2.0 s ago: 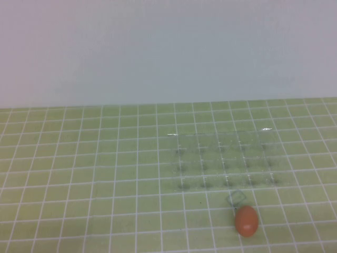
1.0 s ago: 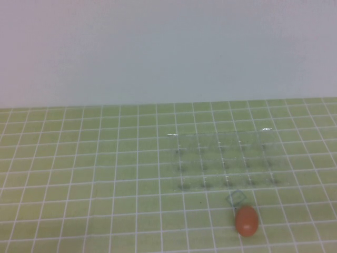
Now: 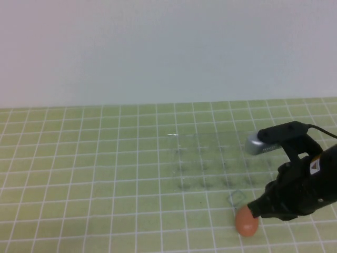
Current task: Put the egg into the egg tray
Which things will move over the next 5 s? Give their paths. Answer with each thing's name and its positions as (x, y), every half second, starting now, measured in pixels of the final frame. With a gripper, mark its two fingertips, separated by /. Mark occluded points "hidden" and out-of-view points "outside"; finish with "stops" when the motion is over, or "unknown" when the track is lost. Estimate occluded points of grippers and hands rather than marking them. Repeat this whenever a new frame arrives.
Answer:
brown egg: (246, 221) (246, 221) (246, 221) (247, 221) (248, 222) (243, 212) (205, 162) (189, 147) (200, 159) (204, 160) (207, 167)
robot's right gripper: (276, 204)/(276, 204) (254, 197)/(284, 199) (248, 199)/(280, 202) (246, 200)/(274, 202) (251, 205)/(273, 206) (251, 206)/(271, 206) (221, 122)/(241, 122) (196, 129)/(214, 119) (208, 141)/(225, 136) (213, 145)/(230, 142) (214, 152)/(231, 147)

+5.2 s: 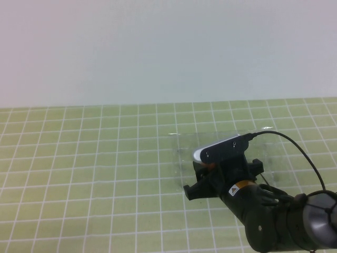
brown egg: (208, 170) (208, 172) (208, 171) (208, 171) (207, 173) (203, 176) stops
robot's right gripper: (215, 157)/(232, 151) (216, 159)/(232, 154) (215, 160)/(232, 155) (215, 161)/(231, 156) (213, 163)/(232, 158) (210, 169)/(230, 164) (210, 122)/(233, 117) (261, 34)/(263, 33) (254, 37)/(255, 37) outside outside

